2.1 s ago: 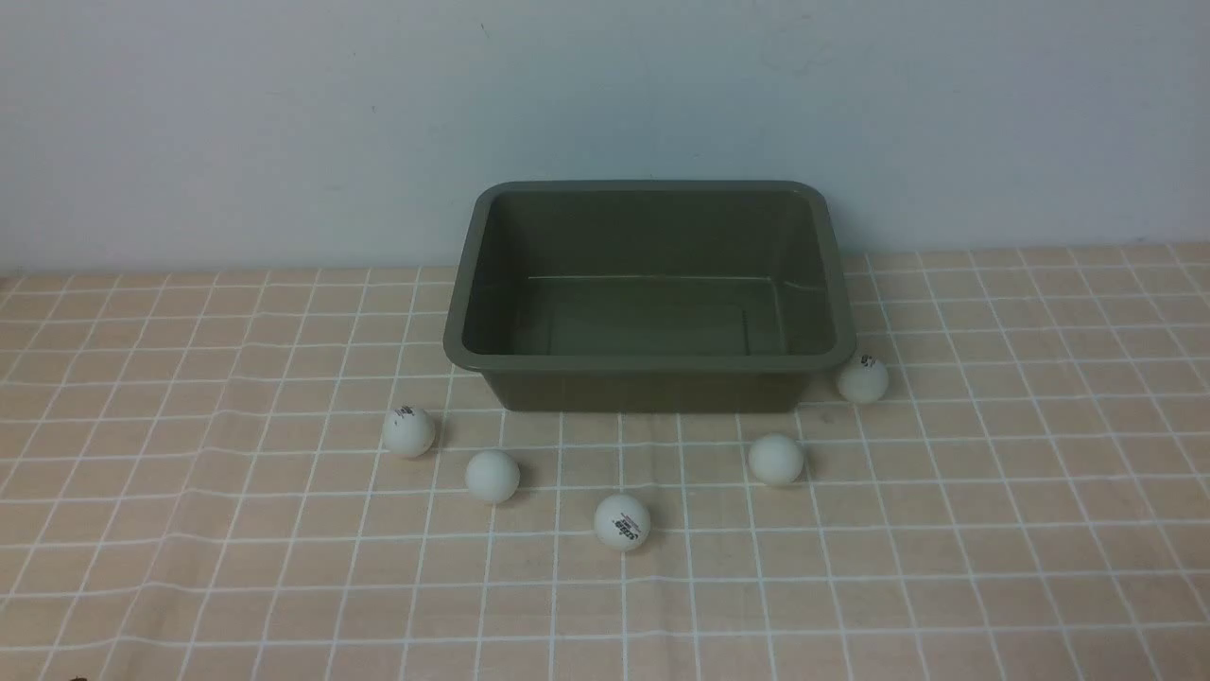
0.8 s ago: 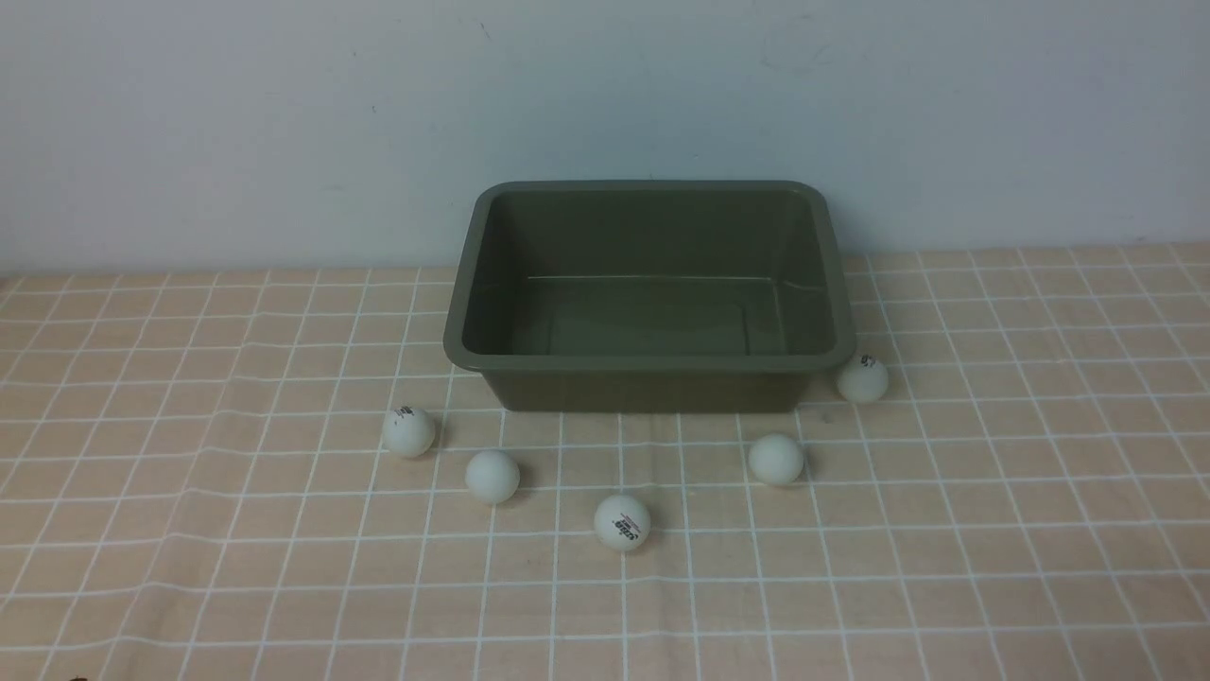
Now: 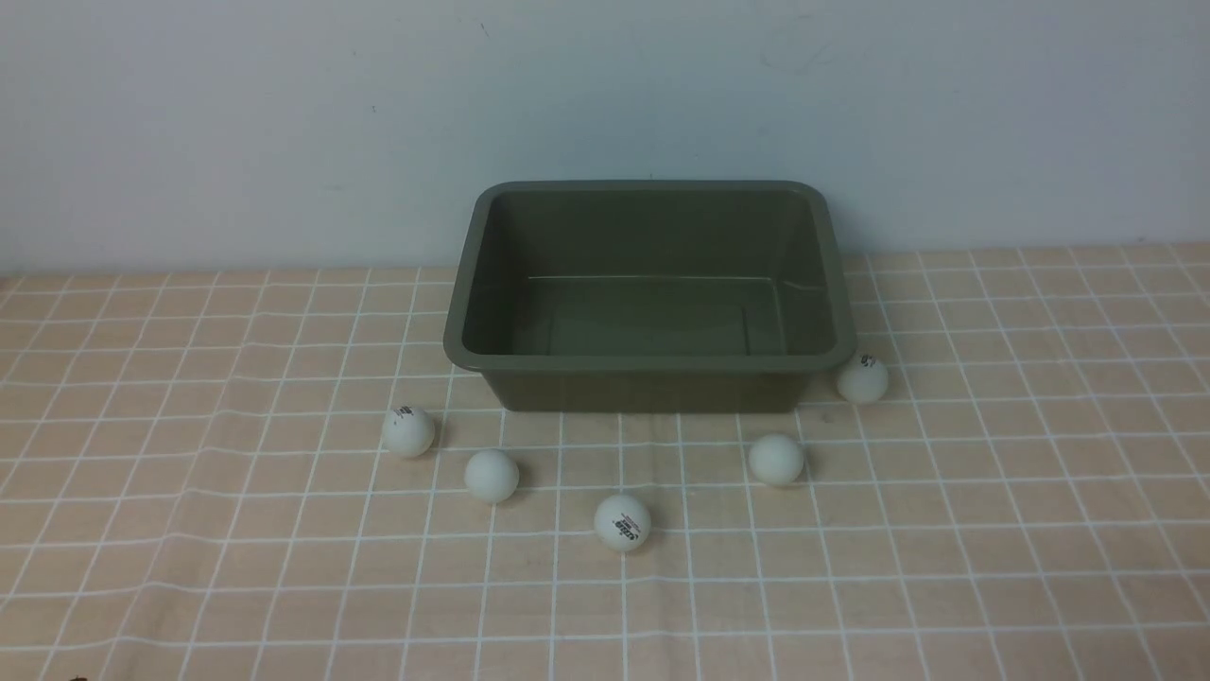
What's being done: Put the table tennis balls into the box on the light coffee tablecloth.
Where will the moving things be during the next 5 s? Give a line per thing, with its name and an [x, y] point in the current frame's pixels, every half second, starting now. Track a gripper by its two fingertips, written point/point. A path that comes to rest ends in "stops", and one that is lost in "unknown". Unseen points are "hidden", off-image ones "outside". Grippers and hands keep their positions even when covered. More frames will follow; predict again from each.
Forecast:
robot's left gripper: outside outside outside outside outside/[93, 669] [7, 642]/[65, 619] [37, 584]/[115, 589] [48, 555]/[129, 571] [50, 555]/[131, 574] [56, 558]/[137, 579] [81, 539]/[158, 560]
robot's right gripper: outside outside outside outside outside outside outside outside outside [1147, 449]/[1203, 429] [1086, 366]/[1126, 342]

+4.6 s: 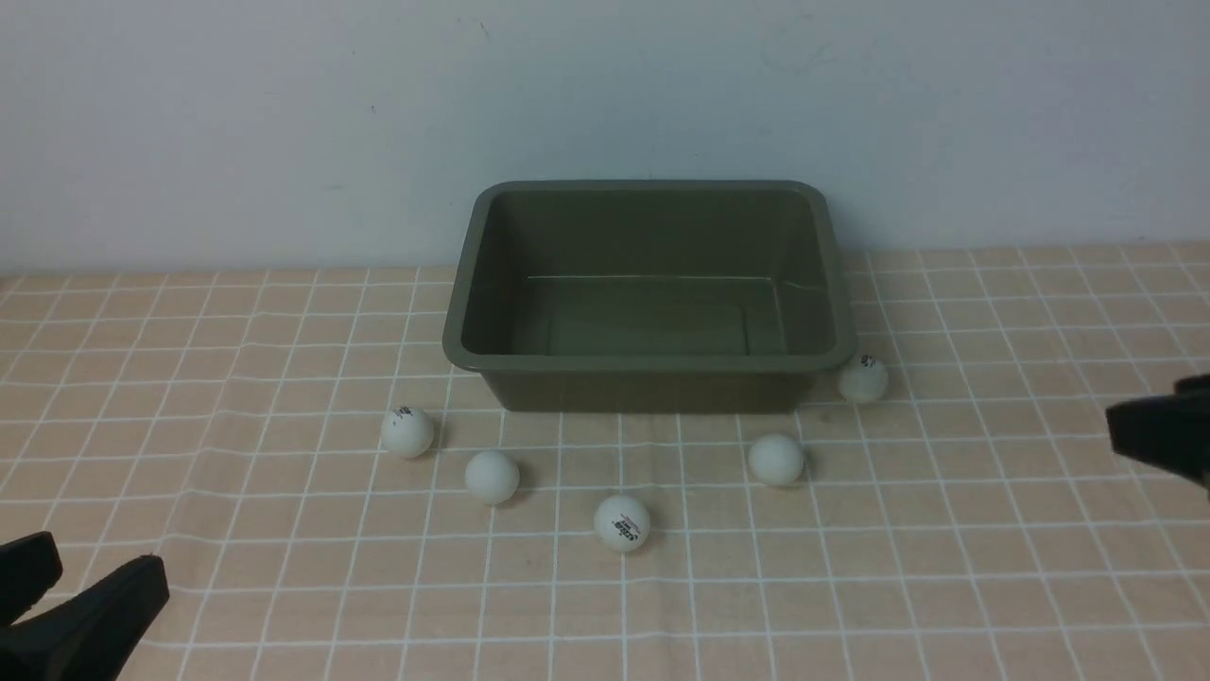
white table tennis ball: [864, 378] [864, 378] [864, 378] [864, 378] [864, 378] [864, 378] [864, 378] hidden hidden [812, 253] [757, 291]
robot's left gripper: [58, 558]/[138, 578] [78, 522]/[156, 543] [72, 485]/[150, 509] [71, 485]/[150, 508] [71, 484]/[150, 509] [71, 484]/[150, 509] [71, 484]/[150, 509] [71, 484]/[150, 509] [72, 485]/[151, 510] [74, 487]/[152, 513] [85, 504]/[162, 532]
robot's right gripper: [1128, 425]/[1182, 407] [1073, 367]/[1113, 344] [985, 321]/[1032, 298] [917, 364]/[942, 325] [892, 370]/[913, 330] [878, 386]/[898, 346] [859, 381]/[880, 343] [850, 392]/[872, 353] [890, 316]/[914, 291] [752, 260]/[771, 233] [765, 209]/[809, 171]

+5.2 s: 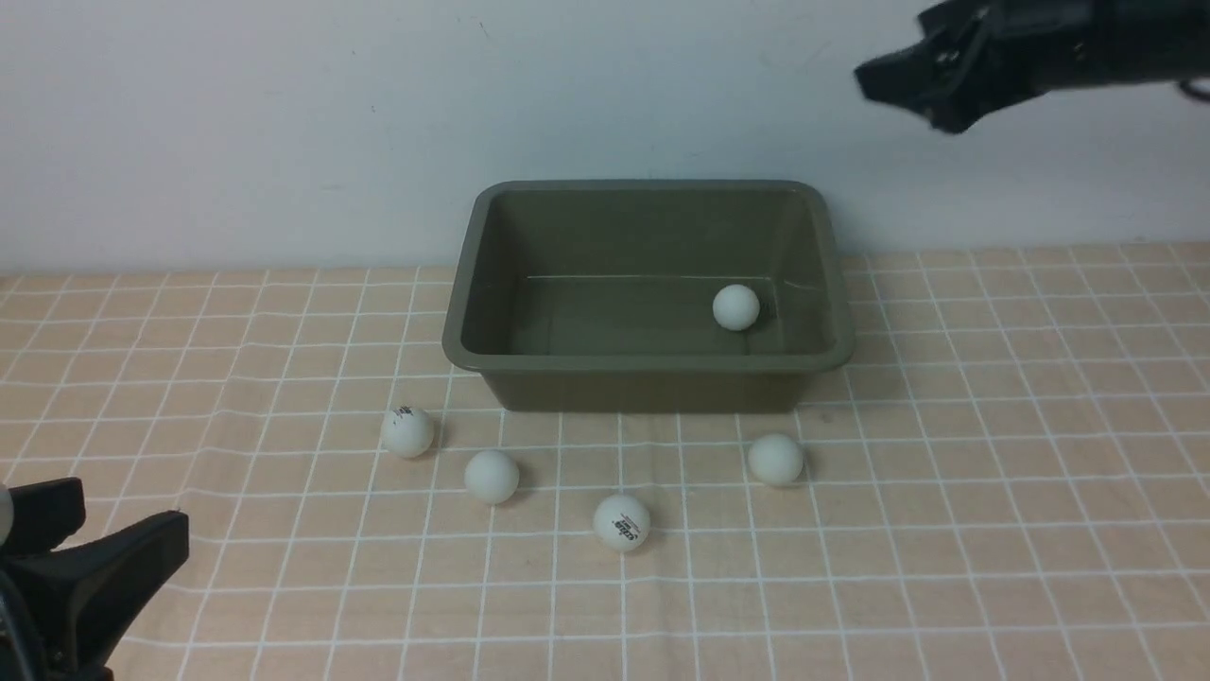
white table tennis ball: [735, 306] [671, 276] [628, 282] [595, 281] [597, 280] [625, 281] [640, 282] [644, 282] stops
white table tennis ball: [775, 460] [775, 460] [775, 460] [775, 460] hidden hidden hidden hidden [718, 325] [717, 306] [703, 295]
robot's left gripper: [85, 505]/[162, 532] [85, 504]/[162, 532] [93, 518]/[169, 547] [102, 531]/[176, 561] [102, 531]/[176, 561] [102, 531]/[176, 561] [101, 531]/[176, 561] [101, 531]/[176, 561] [114, 541]/[187, 572] [203, 549]/[265, 588] [330, 533]/[368, 582]
robot's right gripper: [876, 73]/[930, 28] [968, 169]/[1035, 152] [810, 438]/[876, 423] [790, 456]/[855, 444] [742, 451]/[803, 439] [746, 464]/[789, 455] [841, 489]/[881, 465] [779, 285]/[821, 261] [702, 261]/[741, 239] [728, 144]/[781, 110] outside

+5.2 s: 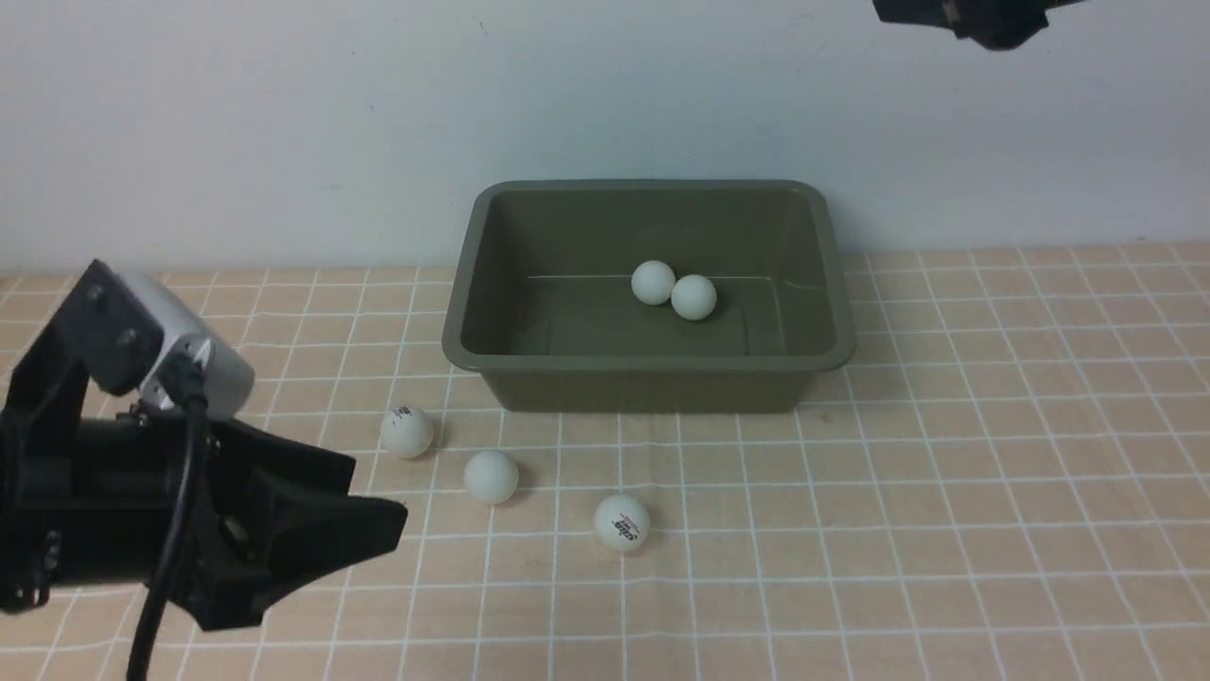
white table tennis ball: [652, 282] [662, 282] [682, 282] [702, 282] [703, 282] [695, 282] stops
white table tennis ball: [694, 297] [676, 316] hidden hidden [630, 346] hidden hidden hidden [632, 348] stops
white table tennis ball: [622, 522] [622, 522] [622, 522] [622, 522] [622, 522] hidden hidden hidden [572, 334] [565, 331] [577, 340]
robot's left gripper: [348, 481]/[384, 520] [348, 380]/[389, 413] [484, 446]/[519, 499] [590, 462]/[630, 496] [602, 493]/[642, 521] [619, 492]/[647, 514] [720, 361]/[748, 384] [605, 238]/[630, 259] [553, 135]/[584, 156] [565, 161]/[588, 176] [494, 370]/[517, 395]
robot's right gripper: outside outside outside outside outside [890, 0]/outside [890, 4]/outside [891, 20]/outside stops

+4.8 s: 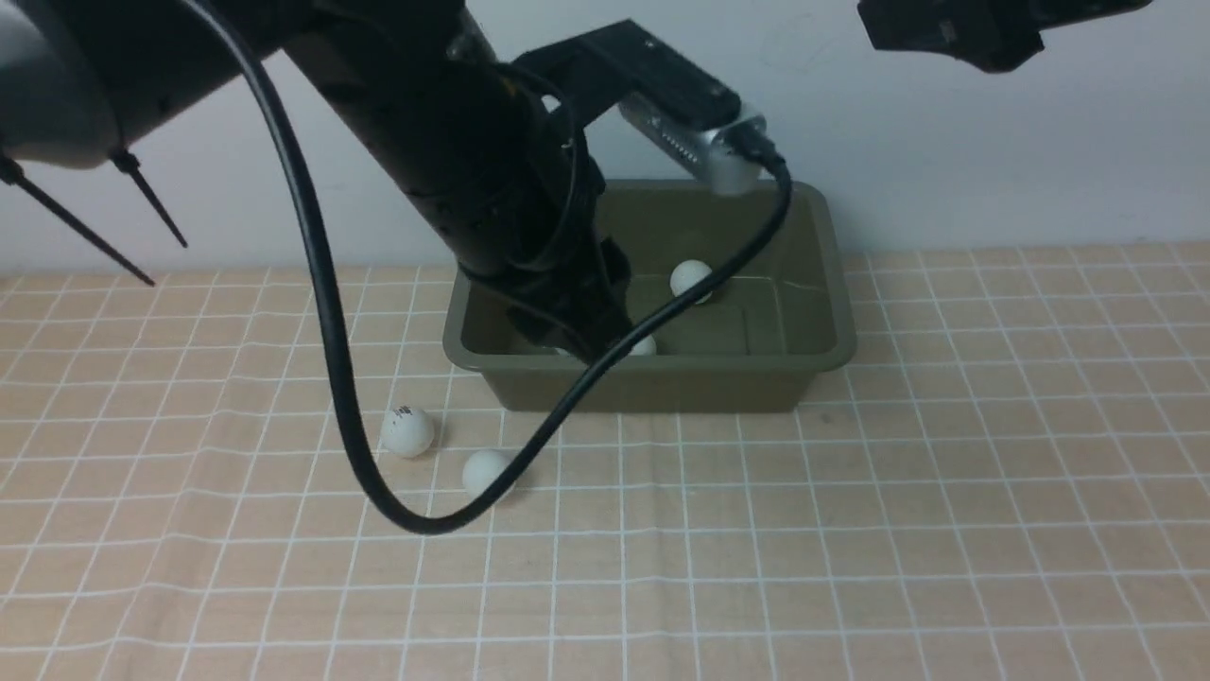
white table tennis ball: [633, 348] [639, 348] [641, 348] [641, 348] [641, 348] [641, 348] [641, 348] hidden hidden hidden [696, 371]
white table tennis ball: [571, 339] [586, 343] [594, 341] [596, 339] [596, 339] [596, 339] [594, 340] [589, 345] [584, 350] [589, 347] [601, 339]
white table tennis ball: [492, 475] [492, 475] [492, 475] [492, 475] hidden hidden hidden hidden [535, 272] stops
robot's left gripper: [580, 320]/[601, 344] [432, 407]/[455, 431] [461, 434]/[501, 463] [480, 453]/[521, 483] [485, 449]/[515, 472] [575, 325]/[607, 353] [610, 213]/[640, 230] [568, 205]/[601, 229] [522, 135]/[551, 161] [451, 141]/[481, 171] [232, 98]/[269, 119]
robot's right gripper: [891, 20]/outside [886, 27]/outside [877, 28]/outside [876, 28]/outside [877, 31]/outside [854, 52]/[920, 9] [843, 41]/outside [846, 55]/[907, 11] [846, 55]/[907, 11] [839, 49]/[899, 4] [822, 46]/[880, 3]

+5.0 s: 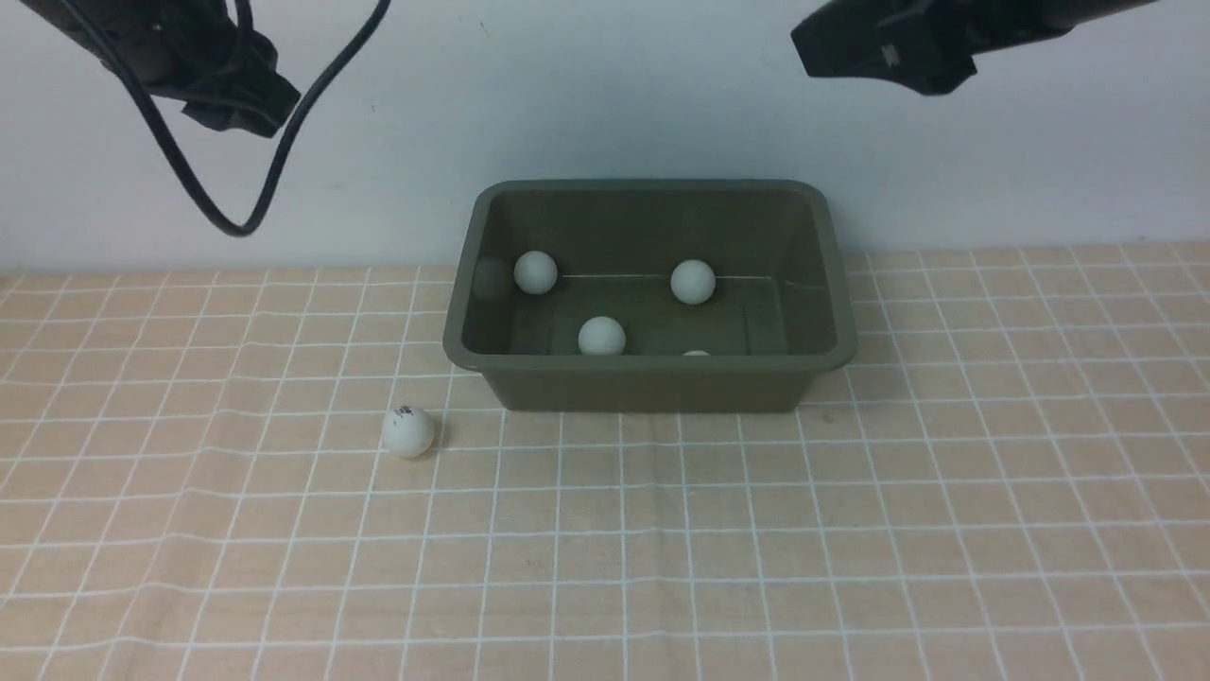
white table tennis ball: [601, 339] [611, 337] [620, 336] stops
white table tennis ball: [408, 431] [408, 431] [408, 431] [408, 431] [408, 431] [408, 431] [367, 401] [478, 301] [526, 340] [568, 354] [610, 368]
robot's left gripper: [232, 98]/[269, 119] [334, 340]/[358, 355] [390, 365]/[405, 383] [391, 376]/[420, 403] [388, 387]/[419, 414] [390, 418]/[419, 442] [354, 388]/[376, 409] [461, 285]/[481, 305] [500, 270]/[525, 302] [430, 38]/[469, 77] [429, 3]/[467, 35]
robot's right gripper: [822, 46]/[880, 3] [821, 50]/[879, 8] [820, 53]/[877, 10] [825, 50]/[882, 5] [829, 50]/[887, 4] [829, 50]/[887, 3] [830, 50]/[887, 3] [829, 46]/outside [824, 44]/outside outside outside

